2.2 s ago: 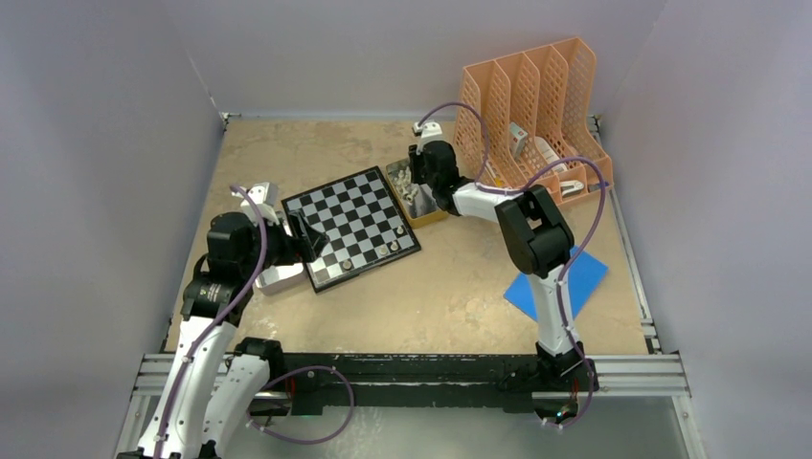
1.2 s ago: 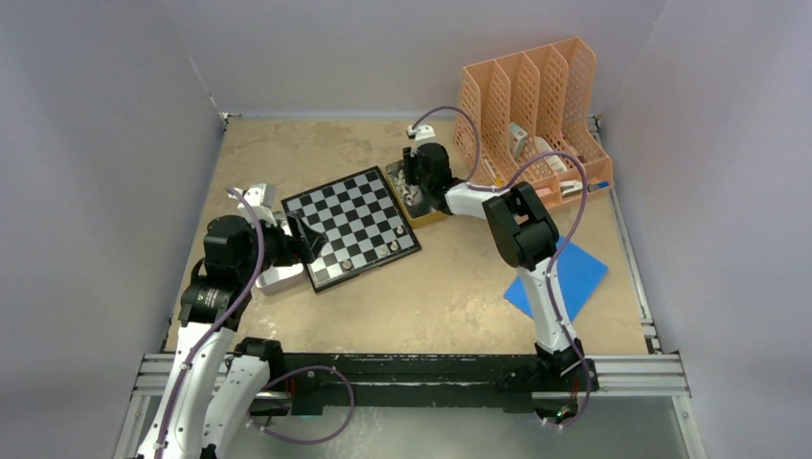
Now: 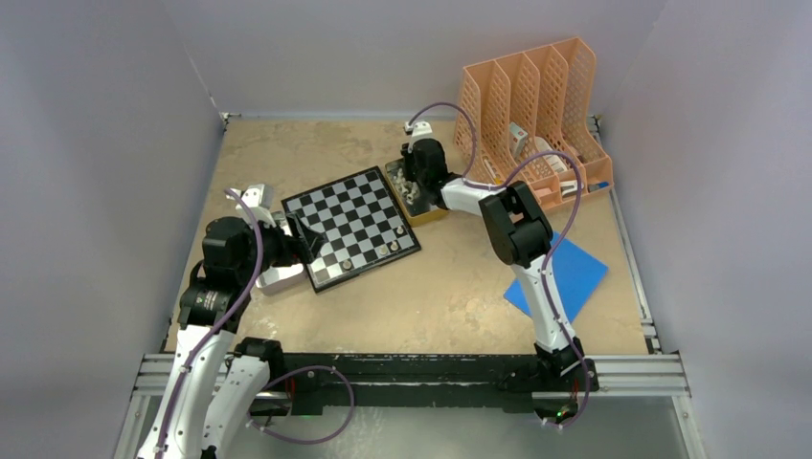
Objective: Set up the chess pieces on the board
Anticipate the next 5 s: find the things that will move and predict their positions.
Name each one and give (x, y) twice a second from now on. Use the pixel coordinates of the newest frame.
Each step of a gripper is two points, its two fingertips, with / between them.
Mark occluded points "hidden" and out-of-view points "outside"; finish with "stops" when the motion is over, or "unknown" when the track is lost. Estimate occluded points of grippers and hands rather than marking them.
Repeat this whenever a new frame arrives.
robot's right gripper: (405, 164)/(409, 163) (409, 163)/(410, 162) (413, 159)/(415, 159) (390, 209)/(392, 208) (383, 219)/(385, 218) (383, 225)/(385, 224) stops

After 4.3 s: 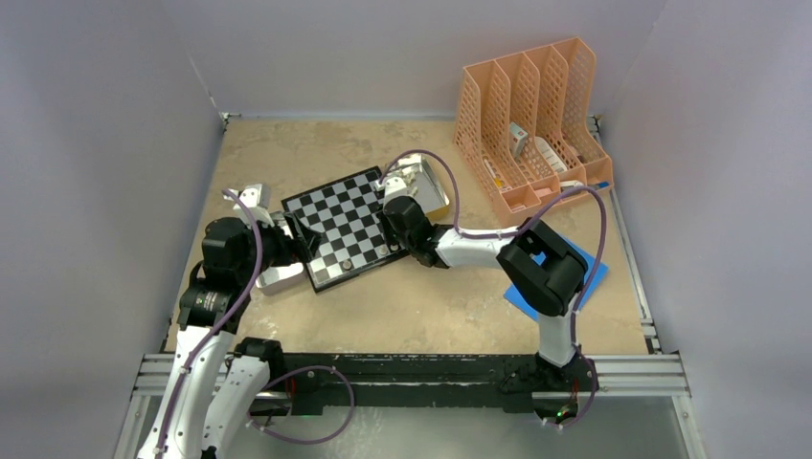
robot's right gripper: (382, 226)/(387, 224) (382, 231)/(388, 228) (382, 231)/(388, 228) (382, 231)/(388, 228) (382, 224)/(389, 221) (402, 161)/(409, 159) (408, 159)/(414, 157) (404, 162)/(409, 160) (405, 165)/(411, 164) (406, 169)/(411, 167) (406, 177)/(411, 176)

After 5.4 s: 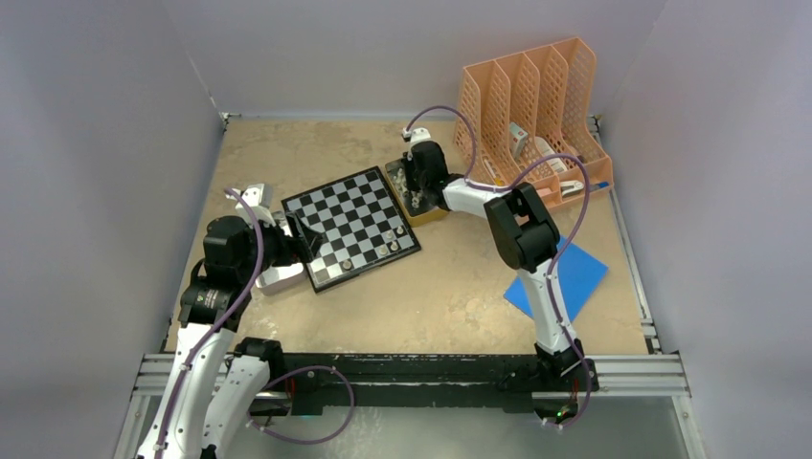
robot's right gripper: (408, 176)/(410, 175) (407, 164)/(409, 164) (378, 201)/(380, 200) (369, 226)/(371, 225) (372, 232)/(375, 231) (372, 233)/(375, 231) (374, 233)/(377, 232) (373, 234)/(376, 233) (367, 228)/(372, 226) (378, 205)/(384, 203) (399, 156)/(405, 155)

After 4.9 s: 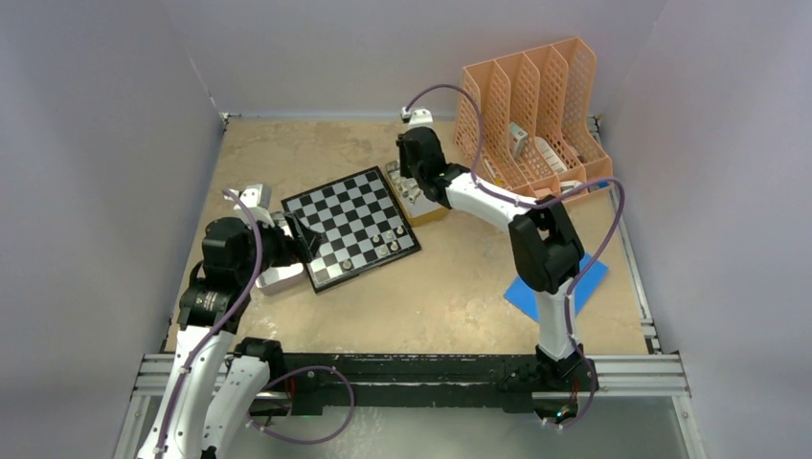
robot's right gripper: (402, 160)/(408, 159) (400, 171)/(405, 170) (401, 171)/(406, 170) (401, 179)/(404, 178) (407, 174)/(409, 173) (401, 172)/(402, 171) (356, 219)/(357, 218) (352, 242)/(353, 242) (356, 243)/(358, 242) (359, 244)/(361, 243) (362, 240)/(364, 239)

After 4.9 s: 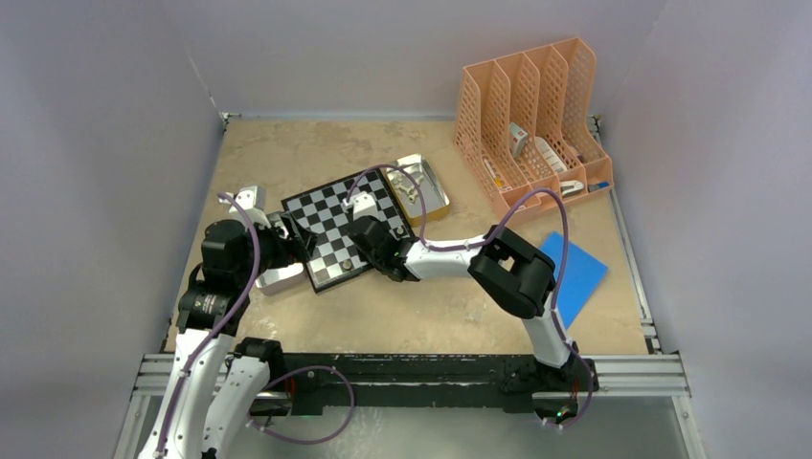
robot's right gripper: (362, 240)/(364, 239) (361, 240)/(366, 238) (358, 228)/(364, 226) (396, 170)/(403, 169) (400, 171)/(407, 170) (395, 166)/(401, 164) (396, 171)/(401, 169) (398, 171)/(401, 171) (399, 171)/(401, 171) (405, 155)/(406, 155) (406, 154)/(407, 154)

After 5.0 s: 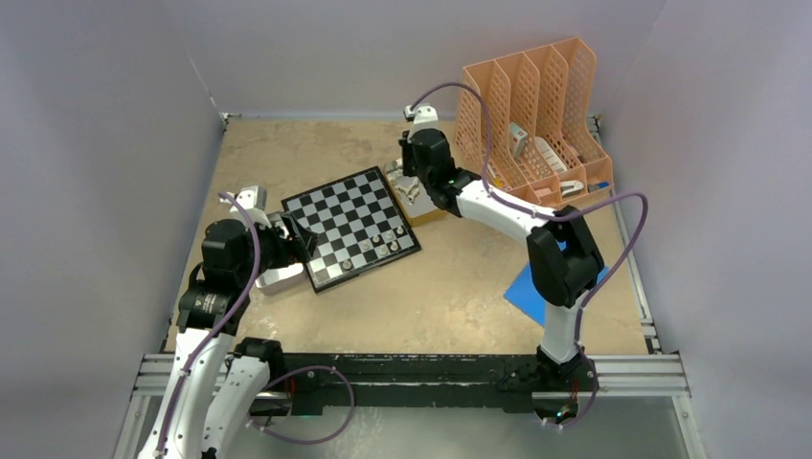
robot's right gripper: (404, 153)/(405, 153) (367, 189)/(368, 188) (346, 223)/(348, 223) (347, 236)/(349, 235) (349, 242)/(351, 241) (349, 244)/(351, 243) (348, 244)/(351, 242) (346, 241)/(351, 238) (364, 194)/(370, 191) (400, 159)/(406, 158) (399, 165)/(405, 163)

